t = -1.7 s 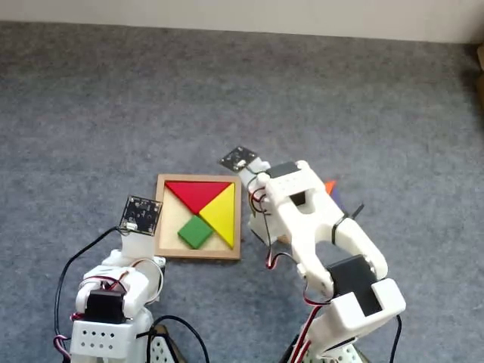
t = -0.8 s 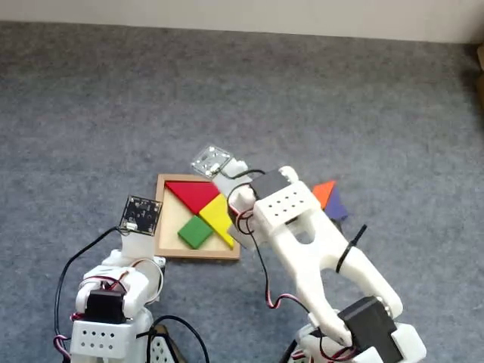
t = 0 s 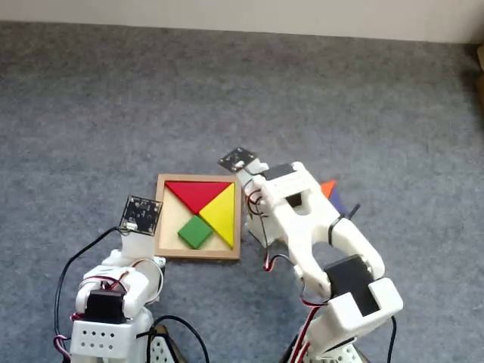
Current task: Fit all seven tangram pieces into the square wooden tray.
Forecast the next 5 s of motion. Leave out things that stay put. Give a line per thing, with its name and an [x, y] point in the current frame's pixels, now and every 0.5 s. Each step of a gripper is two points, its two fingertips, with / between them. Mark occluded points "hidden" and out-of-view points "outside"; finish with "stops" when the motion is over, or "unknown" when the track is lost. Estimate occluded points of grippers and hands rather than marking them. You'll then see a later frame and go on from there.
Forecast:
square wooden tray: [198, 216] [198, 216] [198, 216] [198, 216] [198, 216] [197, 216] [193, 215] [188, 213] stops
large yellow triangle: [222, 215] [222, 215] [222, 215] [222, 215] [222, 215] [221, 215] [216, 215] [211, 216] stops
green square: [195, 232] [195, 232] [195, 232] [195, 232] [195, 232] [194, 232] [188, 230] [182, 228] stops
small tan triangle: hidden hidden hidden hidden [244, 239] hidden hidden hidden [219, 244] [220, 244] hidden
right gripper: [273, 236]/[287, 225] [264, 236]/[277, 226] [251, 239]/[263, 229] [231, 247]/[244, 235] [238, 241]/[253, 234] [240, 240]/[256, 234] [234, 244]/[250, 239] [222, 247]/[238, 241] [213, 240]/[229, 235] stops

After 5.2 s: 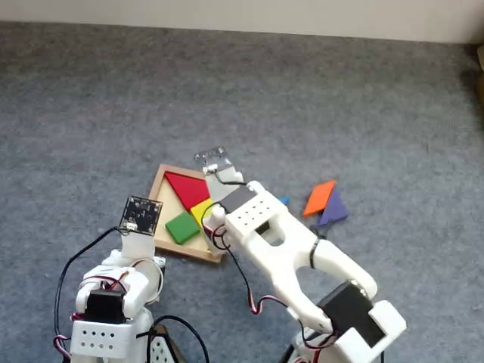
left gripper: [154, 265]/[146, 265] [154, 265]/[146, 265] [154, 265]/[146, 265] [154, 265]/[146, 265] [154, 265]/[146, 265] [154, 265]/[146, 265] [152, 263]/[144, 262] [146, 258]/[138, 253] [149, 249]/[138, 240] [175, 238]/[160, 226] [200, 235]/[184, 222]
right gripper: [216, 243]/[232, 237] [209, 242]/[225, 234] [206, 237]/[220, 226] [212, 233]/[228, 223] [220, 230]/[240, 220] [281, 239]/[296, 235] [320, 250]/[332, 248] [322, 253]/[334, 253] [321, 257]/[333, 256] [318, 262]/[330, 262] [318, 263]/[330, 262]

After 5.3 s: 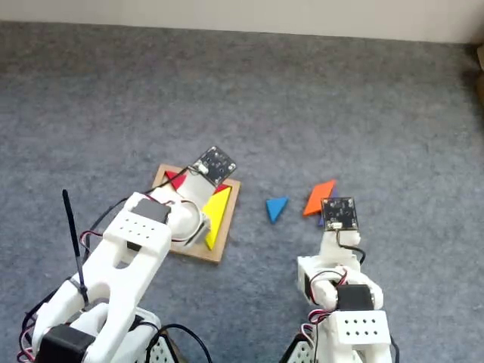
small tan triangle: hidden hidden [188, 212] [195, 211] hidden [182, 205] [177, 206] stops
left gripper: [201, 234]/[186, 222] [194, 224]/[181, 215] [186, 217]/[175, 209] [180, 208]/[170, 202] [192, 208]/[182, 203] [188, 211]/[179, 206] [172, 210]/[163, 206] [164, 209]/[155, 206] [135, 218]/[126, 216] [123, 240]/[115, 239] [120, 253]/[113, 252]
right gripper: [318, 263]/[330, 262] [318, 263]/[330, 262] [318, 263]/[330, 262] [318, 263]/[330, 262] [318, 263]/[330, 262] [318, 263]/[330, 262] [318, 263]/[330, 262] [318, 263]/[330, 262] [326, 256]/[338, 255] [312, 232]/[326, 230] [281, 209]/[301, 209]

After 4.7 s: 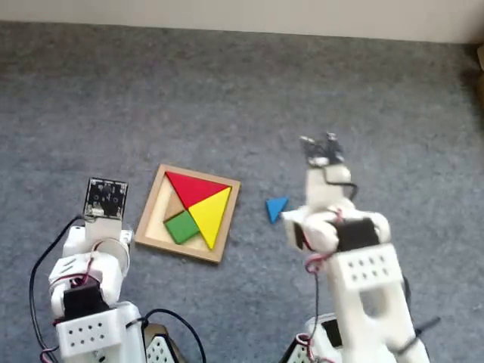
small blue triangle: [276, 207] [276, 207] [276, 207] [276, 207] [277, 208] [278, 210] [258, 219] [218, 246] [217, 295] stops
left gripper: [119, 250]/[112, 249] [121, 255]/[113, 254] [121, 255]/[113, 254] [121, 255]/[113, 254] [121, 255]/[113, 254] [121, 255]/[113, 254] [121, 255]/[113, 254] [121, 255]/[113, 254] [121, 255]/[113, 254] [118, 256]/[110, 256] [108, 259]/[101, 259]
right gripper: [304, 221]/[319, 219] [265, 202]/[289, 203] [264, 202]/[290, 207] [264, 202]/[290, 207] [265, 202]/[289, 207] [270, 203]/[286, 207] [251, 211]/[266, 215] [210, 228]/[224, 230] [206, 234]/[217, 236] [215, 257]/[229, 253] [220, 292]/[237, 278]

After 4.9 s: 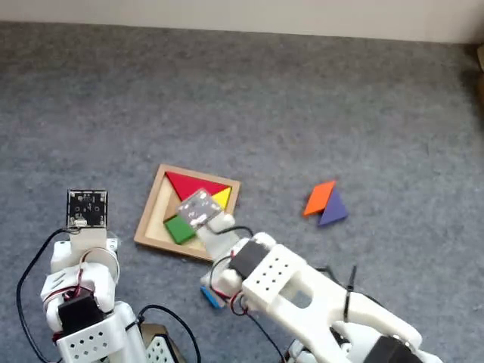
right gripper: [220, 290]/[237, 277] [222, 301]/[237, 284] [223, 312]/[237, 290] [227, 306]/[240, 288] [228, 302]/[240, 288] [225, 300]/[236, 287] [221, 295]/[232, 282] [222, 290]/[234, 279] [214, 281]/[228, 272] [209, 277]/[225, 271] [212, 282]/[227, 276]

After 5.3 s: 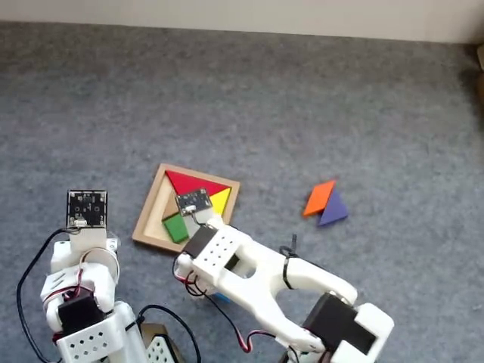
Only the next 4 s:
small blue triangle: [223, 291] hidden hidden [204, 211] [204, 211] [202, 210] hidden hidden hidden
right gripper: [213, 286]/[229, 280] [207, 247]/[224, 244] [200, 216]/[217, 215] [211, 206]/[229, 205] [223, 213]/[239, 210] [217, 222]/[228, 218] [208, 223]/[220, 218] [204, 220]/[217, 214] [200, 217]/[214, 211]

